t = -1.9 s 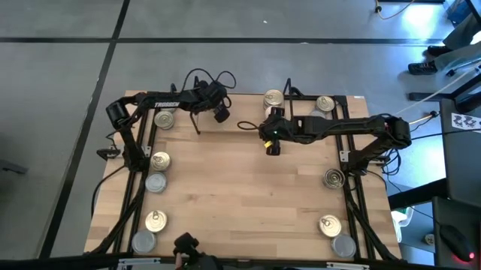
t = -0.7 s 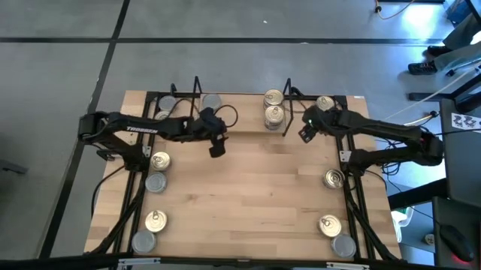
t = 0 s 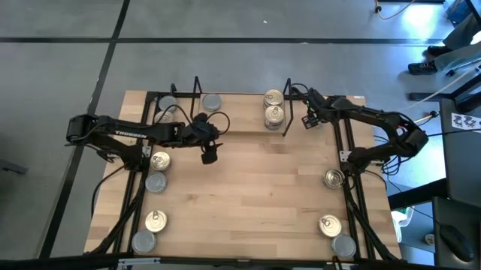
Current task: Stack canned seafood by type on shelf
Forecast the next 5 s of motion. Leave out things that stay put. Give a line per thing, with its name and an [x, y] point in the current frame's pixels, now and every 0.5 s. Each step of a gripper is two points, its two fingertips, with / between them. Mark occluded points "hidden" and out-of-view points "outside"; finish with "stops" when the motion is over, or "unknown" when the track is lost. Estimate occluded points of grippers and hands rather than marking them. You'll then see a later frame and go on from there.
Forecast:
grey-lidded can: [319, 117] [322, 121] [327, 132] [327, 142] [325, 152] [317, 160] [296, 167] [274, 174] [264, 176] stops
robot's left gripper: [220, 132]/[223, 143] [219, 132]/[222, 143] [219, 132]/[222, 143] [220, 132]/[222, 143] [220, 131]/[222, 143] [220, 131]/[223, 143] [221, 137]/[223, 149] [230, 161]/[231, 173] [247, 171]/[248, 183] [258, 168]/[258, 179] [260, 167]/[259, 178]
robot's right gripper: [315, 118]/[326, 113] [317, 124]/[328, 118] [323, 136]/[334, 129] [323, 145]/[333, 138] [322, 155]/[331, 147] [314, 164]/[322, 155] [294, 173]/[299, 163] [275, 179]/[278, 167] [258, 181]/[260, 168] [271, 174]/[271, 161] [272, 178]/[271, 165]

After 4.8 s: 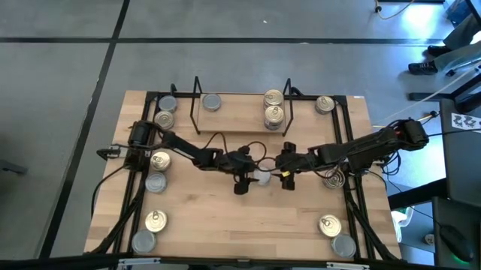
grey-lidded can: [262, 175] [262, 172] [262, 169] [262, 167] [261, 167] [260, 166] [246, 140] [226, 113] [221, 109] [216, 104] [213, 101]
robot's left gripper: [260, 168]/[259, 179] [259, 165]/[259, 176] [258, 161]/[259, 171] [259, 162]/[259, 172] [258, 161]/[259, 171] [236, 151]/[238, 163] [211, 151]/[213, 163] [205, 148]/[208, 159] stops
robot's right gripper: [272, 175]/[273, 161] [272, 184]/[270, 170] [270, 183]/[266, 171] [267, 176]/[264, 166] [264, 171]/[263, 166] [262, 170]/[261, 164] [247, 143]/[248, 137] [228, 117]/[229, 110] [217, 101]/[218, 94] [216, 100]/[217, 94] [215, 102]/[217, 90]

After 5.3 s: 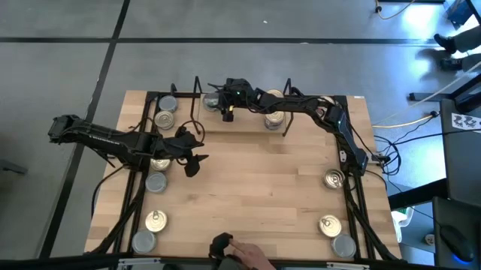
gold pull-tab can: [334, 178] [334, 178] [334, 178] [334, 178] [334, 178] [333, 179] [325, 179] [295, 175] [265, 171] [251, 170] [250, 171]
robot's left gripper: [204, 145]/[208, 155] [204, 145]/[208, 155] [208, 142]/[212, 153] [210, 147]/[213, 159] [212, 144]/[213, 156] [211, 139]/[212, 151] [211, 139]/[213, 151] [213, 146]/[213, 158] [212, 148]/[214, 159] [220, 151]/[222, 163] [239, 161]/[239, 173]
robot's right gripper: [214, 105]/[215, 92] [214, 104]/[215, 91] [231, 125]/[230, 111] [270, 173]/[270, 160] [309, 182]/[315, 169] [330, 184]/[341, 175] [322, 184]/[333, 176] [290, 178]/[299, 170] [264, 174]/[270, 163] [252, 176]/[254, 163] [266, 188]/[267, 173]

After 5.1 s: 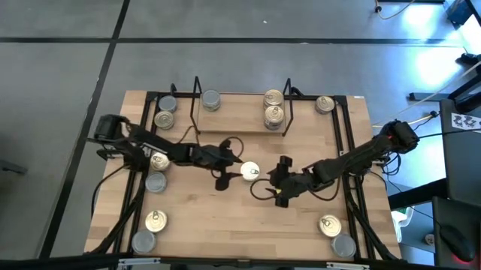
gold pull-tab can: [250, 171] [250, 171] [249, 168] [250, 165] [250, 165] [248, 165] [247, 167] [245, 144] [243, 121] [245, 111] [247, 103]
robot's left gripper: [244, 163]/[243, 175] [250, 165]/[249, 176] [251, 160]/[250, 171] [249, 157]/[250, 167] [249, 157]/[249, 167] [249, 157]/[249, 167] [247, 157]/[248, 167] [223, 157]/[223, 168] [214, 157]/[215, 168] [213, 153]/[215, 164] [215, 152]/[217, 162]
robot's right gripper: [266, 188]/[267, 174] [259, 186]/[261, 172] [255, 187]/[256, 173] [254, 180]/[253, 167] [254, 173]/[252, 162] [251, 167]/[250, 158] [252, 170]/[251, 162] [252, 165]/[253, 156] [244, 132]/[246, 122] [249, 112]/[253, 103] [249, 109]/[252, 101]

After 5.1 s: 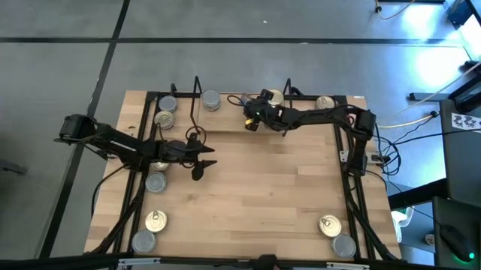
robot's left gripper: [215, 151]/[218, 161] [216, 149]/[218, 160] [216, 149]/[218, 160] [216, 149]/[218, 160] [216, 149]/[218, 160] [216, 149]/[218, 160] [216, 149]/[218, 160] [215, 152]/[217, 162] [214, 156]/[216, 167] [168, 153]/[175, 162] [164, 154]/[168, 161]
robot's right gripper: [248, 108]/[252, 100] [251, 106]/[254, 98] [243, 110]/[246, 102] [252, 107]/[255, 99] [250, 114]/[254, 101] [243, 112]/[249, 98] [249, 107]/[255, 94] [232, 135]/[236, 119] [232, 173]/[233, 157] [230, 177]/[232, 161] [229, 178]/[230, 162]

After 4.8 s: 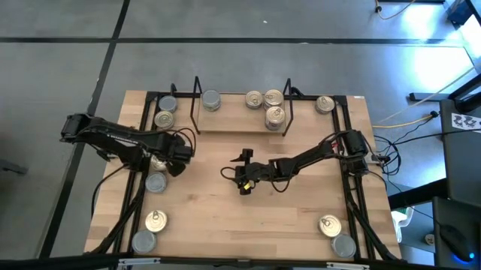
gold pull-tab can: [160, 161] [165, 161] [186, 161] [222, 164] [223, 164] [223, 164] [223, 163] [223, 160] stops
robot's left gripper: [164, 152]/[171, 160] [162, 157]/[165, 163] [190, 162]/[191, 166] [223, 165]/[223, 170] [221, 156]/[221, 166] [224, 160]/[222, 172] [223, 156]/[222, 167] [223, 152]/[223, 163] stops
robot's right gripper: [229, 178]/[230, 162] [229, 178]/[230, 162] [236, 177]/[237, 161] [240, 172]/[241, 156] [239, 171]/[238, 156] [235, 178]/[233, 162] [231, 181]/[228, 165] [232, 173]/[228, 160] [232, 166]/[228, 153] [230, 164]/[225, 152] [232, 168]/[226, 157]

